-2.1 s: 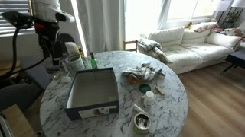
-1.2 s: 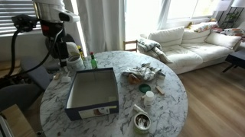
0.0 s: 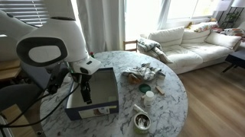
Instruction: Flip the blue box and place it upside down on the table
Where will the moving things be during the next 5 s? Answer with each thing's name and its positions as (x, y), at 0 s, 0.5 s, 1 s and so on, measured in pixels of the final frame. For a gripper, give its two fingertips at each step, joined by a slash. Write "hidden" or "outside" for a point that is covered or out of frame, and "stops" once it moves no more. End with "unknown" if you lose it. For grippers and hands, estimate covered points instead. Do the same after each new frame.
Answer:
dark blue shoebox: (93, 94) (93, 94) (93, 94) (93, 94) (93, 94) (94, 91) (96, 89) (97, 85) (93, 87) (88, 86) (85, 84)
gripper: (90, 103)/(88, 90) (90, 103)/(89, 90) (103, 100)/(99, 87) (106, 102)/(102, 90) (110, 109)/(107, 95) (113, 114)/(112, 103) (116, 105)/(116, 103) (122, 102)/(122, 101) (125, 99)/(124, 98) (122, 86)/(122, 85) (118, 71)/(118, 71)

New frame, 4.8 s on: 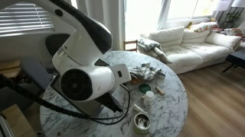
dark blue shoebox: (86, 84) (84, 83) (84, 83) (83, 82) (82, 80) (82, 79) (83, 79) (83, 80) (81, 78) (77, 77) (76, 78)
gripper: (120, 76)/(119, 76) (116, 69)/(116, 69) (116, 69)/(115, 69) (114, 65)/(113, 65) (111, 65)/(110, 64) (109, 63)/(108, 63) (110, 65)/(110, 65) (111, 67)/(110, 67) (108, 63)/(108, 63) (102, 60)/(102, 60) (103, 64)/(100, 63)

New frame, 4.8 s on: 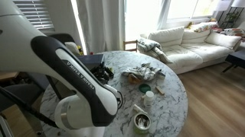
gripper: (102, 63)/(101, 63) (106, 64)/(97, 64) (111, 69)/(95, 70) (116, 76)/(101, 78) (121, 75)/(106, 78) (123, 75)/(107, 77) (128, 74)/(111, 74) (123, 70)/(107, 68) (126, 66)/(110, 65) (121, 64)/(106, 59) (101, 50)/(88, 43)

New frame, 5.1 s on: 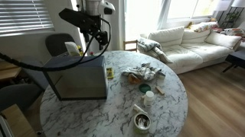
dark blue shoebox: (76, 78) (76, 78) (76, 78) (76, 78) (76, 78) (76, 78) (76, 78) (76, 79) (74, 80) (69, 89) (65, 108)
gripper: (101, 50)/(88, 43) (98, 47)/(86, 40) (89, 45)/(78, 43) (85, 51)/(76, 50) (89, 54)/(81, 54) (92, 54)/(84, 56) (93, 54)/(85, 56) (93, 54)/(85, 57) (90, 57)/(81, 60) (86, 60)/(75, 64) (82, 63)/(69, 67)

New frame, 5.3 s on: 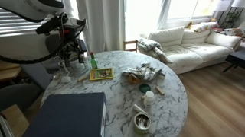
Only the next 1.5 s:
gripper: (82, 63)/(69, 67) (85, 59)/(74, 61) (94, 43)/(84, 44) (97, 37)/(86, 38)

